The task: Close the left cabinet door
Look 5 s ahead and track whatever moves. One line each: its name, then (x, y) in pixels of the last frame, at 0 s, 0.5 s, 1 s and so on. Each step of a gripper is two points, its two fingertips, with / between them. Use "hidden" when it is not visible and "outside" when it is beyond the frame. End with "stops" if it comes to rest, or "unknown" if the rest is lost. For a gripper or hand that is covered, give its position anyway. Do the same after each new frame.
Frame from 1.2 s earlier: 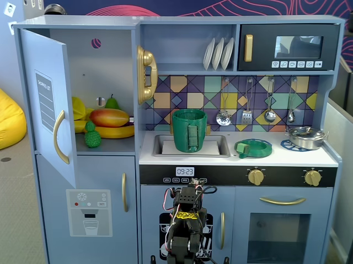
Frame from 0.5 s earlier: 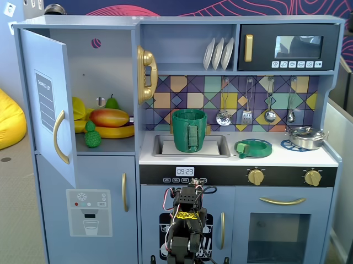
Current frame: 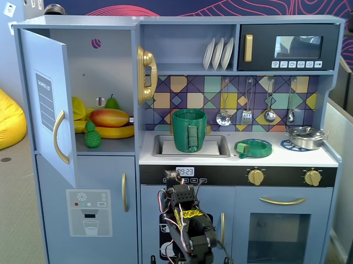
blue cabinet door with shopping list: (49, 102) (49, 102) (49, 102) (49, 102) (49, 102) (49, 102) (49, 102) (59, 100) (74, 95) (80, 91) (81, 91)
gripper: (172, 221)/(172, 221) (132, 185)/(133, 186) (106, 161)/(106, 162) (79, 154)/(79, 154) (49, 161)/(49, 161) (11, 163)/(11, 163) (13, 154)/(13, 154) (30, 141)/(30, 141) (66, 125)/(67, 125) (93, 112)/(93, 112) (102, 109)/(102, 109)

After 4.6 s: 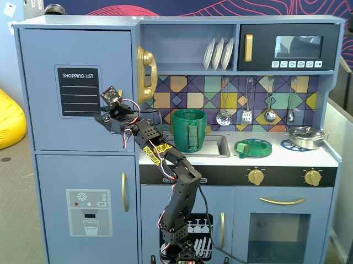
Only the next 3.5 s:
gripper: (97, 109)/(97, 110) (102, 109)/(102, 109) (125, 125)/(125, 125) (164, 158)/(164, 158) (183, 196)/(183, 196) (189, 230)/(189, 230) (190, 235)/(190, 236) (190, 235)/(190, 236)

